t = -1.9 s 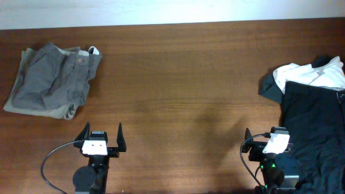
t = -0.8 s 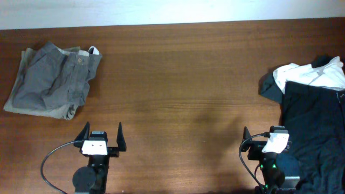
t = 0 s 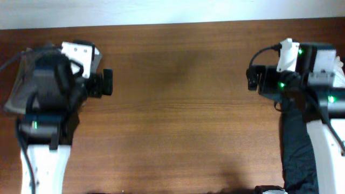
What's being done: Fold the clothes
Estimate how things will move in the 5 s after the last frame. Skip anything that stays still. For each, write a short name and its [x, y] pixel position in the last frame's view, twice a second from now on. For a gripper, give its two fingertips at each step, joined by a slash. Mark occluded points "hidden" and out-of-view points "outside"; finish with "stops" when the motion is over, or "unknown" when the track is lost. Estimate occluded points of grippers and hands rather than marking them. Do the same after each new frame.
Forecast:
black shorts: [319, 141] [319, 141] [319, 141] [301, 135] [254, 119] [220, 107] [190, 100] [164, 113] stops
robot's left gripper: [73, 66]/[108, 71] [97, 71]/[125, 76] [97, 71]/[125, 76] [98, 71]/[125, 76] [62, 54]/[100, 58] [76, 59]/[110, 64] [77, 64]/[111, 70] [88, 68]/[119, 73] [116, 89]/[134, 91] [115, 82]/[135, 84] [114, 81]/[135, 83]
robot's right gripper: [247, 72]/[277, 74] [284, 82]/[302, 97] [283, 92]/[298, 104] [313, 72]/[313, 72] [147, 77]/[164, 70] [224, 62]/[224, 62] [146, 70]/[146, 70] [207, 39]/[218, 41] [228, 55]/[247, 57] [211, 117]/[221, 119] [261, 112]/[264, 113]

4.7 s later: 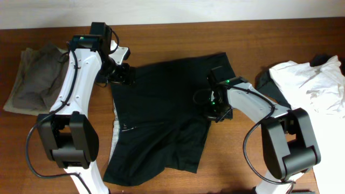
black shorts: [164, 114] [168, 112] [172, 111] [175, 109] [187, 114] [194, 116] [190, 114] [176, 105] [179, 102] stops
robot's left gripper: [114, 81]/[135, 84] [114, 81]/[136, 83] [134, 82]/[134, 82] [119, 64]/[119, 64] [114, 58]/[122, 58] [104, 79]/[113, 79] [141, 105]/[141, 105] [124, 82]/[128, 82] [101, 83]/[107, 83] [85, 111]/[97, 109] [109, 147]/[116, 142]
robot's right gripper: [209, 118]/[212, 118] [274, 107]/[286, 111] [239, 93]/[249, 96] [237, 101]/[249, 105] [261, 125]/[268, 130] [250, 98]/[260, 104] [249, 99]/[260, 105] [244, 126]/[246, 127] [252, 112]/[254, 113] [269, 118]/[282, 128] [250, 145]/[261, 155]

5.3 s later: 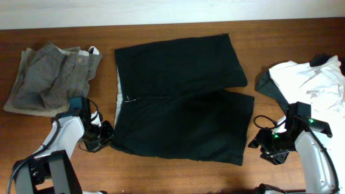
black shorts: [181, 101] [181, 101] [181, 100] [182, 97] [177, 112] [175, 117] stops
robot's left gripper: [113, 142]/[113, 142] [114, 143]/[114, 143] [115, 143]/[115, 143] [112, 135]/[112, 135] [94, 128]/[94, 128] [93, 131]/[93, 131] [93, 129]/[93, 129] [93, 129]/[93, 129] stops
robot's right gripper: [249, 145]/[260, 156] [238, 157]/[247, 167] [240, 161]/[240, 161] [265, 128]/[266, 128] [286, 101]/[286, 101] [253, 116]/[257, 118] [224, 150]/[232, 156] [222, 145]/[227, 150] [225, 148]/[225, 148] [234, 139]/[242, 144] [219, 150]/[221, 151]

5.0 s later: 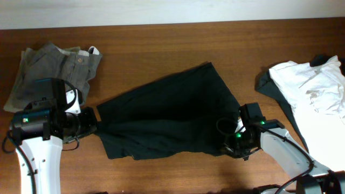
black shorts: [175, 117] [175, 117] [175, 117] [174, 118] [175, 117] [174, 114] [172, 113] [178, 115] [184, 118] [183, 115] [182, 112]
robot's left gripper: [92, 126]/[92, 126] [92, 126]/[92, 126] [92, 126]/[92, 126] [92, 126]/[92, 126] [92, 127]/[92, 127] [97, 117]/[97, 117] [87, 106]/[95, 103] [121, 106]/[123, 106] [117, 91]/[123, 90] [113, 100]/[124, 100] [108, 110]/[108, 110]
robot's right gripper: [219, 150]/[221, 151] [208, 143]/[214, 146] [218, 142]/[229, 145] [216, 149]/[223, 150] [243, 125]/[243, 125] [236, 75]/[236, 75] [216, 65]/[226, 69] [235, 122]/[236, 122] [244, 84]/[256, 88] [232, 73]/[232, 74] [232, 63]/[232, 63]

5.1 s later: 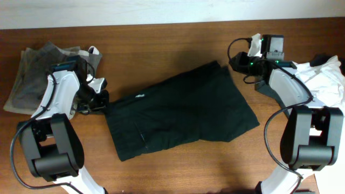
black shorts: [181, 112] [180, 112] [175, 116] [177, 116] [187, 115] [199, 115] [183, 112] [166, 108] [168, 112] [174, 117] [176, 117]
robot's left gripper: [108, 112]/[108, 112] [106, 107]/[108, 107] [122, 113]/[123, 113] [119, 96]/[124, 96] [118, 104]/[133, 104] [129, 115]/[142, 110] [124, 107]/[125, 107] [142, 76]/[142, 76] [166, 84]/[167, 84] [181, 98]/[181, 98] [173, 105]/[186, 108]
robot's right gripper: [231, 61]/[234, 63] [242, 112]/[249, 116] [256, 140]/[256, 140] [210, 78]/[216, 79] [237, 95]/[237, 96] [211, 116]/[212, 116] [216, 114]/[217, 114] [226, 109]/[227, 109] [216, 106]/[216, 106] [207, 106]/[207, 106] [210, 109]/[212, 110]

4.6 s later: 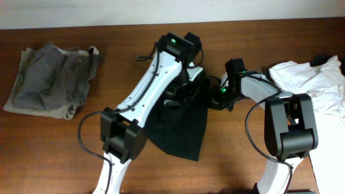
black shorts: [176, 118] [175, 116] [175, 115] [176, 114] [178, 114] [180, 114] [144, 91] [100, 63] [56, 34] [71, 25] [109, 35]
robot's left gripper: [186, 104]/[186, 104] [157, 97]/[169, 98] [147, 113]/[153, 113] [147, 112]/[153, 113] [138, 119]/[145, 120] [149, 100]/[164, 99] [172, 111]/[172, 111] [91, 25]/[91, 25] [36, 22]/[36, 22] [10, 5]/[10, 5] [115, 9]/[115, 9]
robot's right gripper: [207, 106]/[207, 106] [222, 111]/[225, 113] [186, 140]/[189, 140] [196, 95]/[199, 95] [220, 108]/[222, 108] [193, 127]/[195, 127] [194, 130]/[195, 130] [197, 110]/[200, 110] [197, 110]/[200, 110] [197, 111]/[200, 111] [215, 100]/[218, 101]

